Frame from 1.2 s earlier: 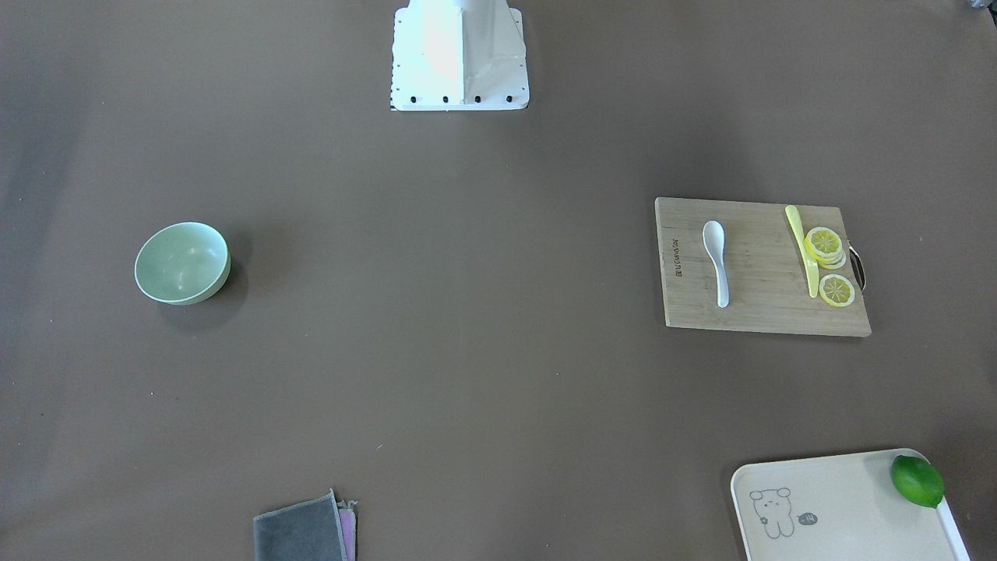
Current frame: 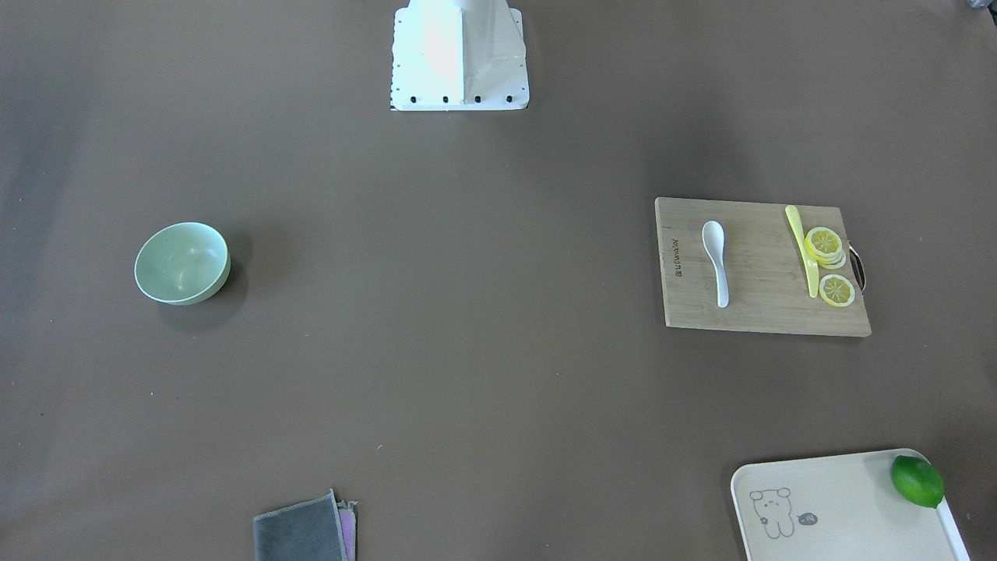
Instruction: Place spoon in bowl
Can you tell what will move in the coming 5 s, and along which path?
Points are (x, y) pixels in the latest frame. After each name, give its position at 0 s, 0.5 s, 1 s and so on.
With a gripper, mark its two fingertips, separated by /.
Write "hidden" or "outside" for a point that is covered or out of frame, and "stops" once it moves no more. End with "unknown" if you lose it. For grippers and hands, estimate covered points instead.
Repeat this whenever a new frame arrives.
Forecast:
light green bowl: (182, 263) (182, 263) (182, 263) (182, 263) (182, 263) (182, 263) (184, 263) (251, 256) (317, 250) (383, 243) (422, 244)
white ceramic spoon: (717, 260) (717, 260) (717, 260) (717, 260) (717, 260) (717, 260) (717, 260) (717, 260) (717, 260) (714, 260) (639, 250)
robot's left gripper: outside outside outside outside/(954, 189) (903, 230)/(851, 222) (835, 269)/(782, 263) (808, 276)/(756, 271) (796, 277)/(744, 272) (750, 277)/(700, 275) (721, 278)/(702, 278) (667, 277)/(663, 277)
robot's right gripper: outside outside outside outside (55, 246)/outside (144, 257)/(95, 263) (168, 266)/(126, 271) (159, 269)/(157, 269) (237, 267)/(235, 267) (351, 245)/(349, 245) (408, 240)/(405, 240)

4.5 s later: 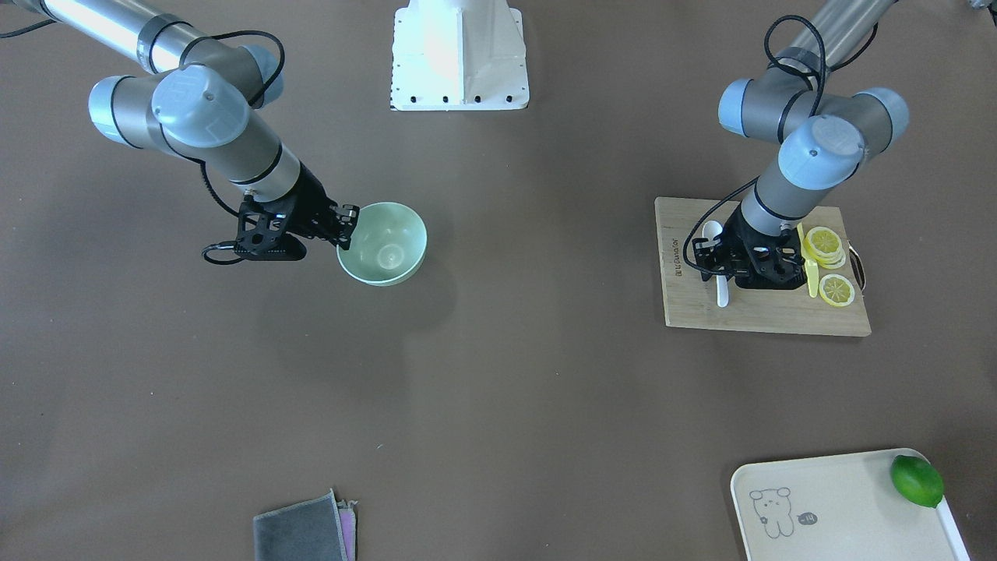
light green bowl: (382, 243) (421, 244) (456, 245) stops
white ceramic spoon: (717, 260) (642, 250) (570, 241) (523, 237) (475, 233) stops
robot's left gripper: (722, 278)/(702, 278) (670, 278)/(666, 277) (562, 255)/(559, 254) (483, 237)/(479, 236) (466, 246)/(449, 243) (585, 265)/(529, 252) (756, 264)/(701, 244) (919, 240)/(859, 218) outside/(953, 180) outside/(978, 169) outside/(980, 169)
robot's right gripper: (348, 246)/(346, 246) (407, 240)/(404, 240) (424, 243)/(413, 242) (348, 246)/(299, 245) (269, 255)/(216, 255) (214, 265)/(160, 265) (64, 275)/(5, 279) outside outside outside outside

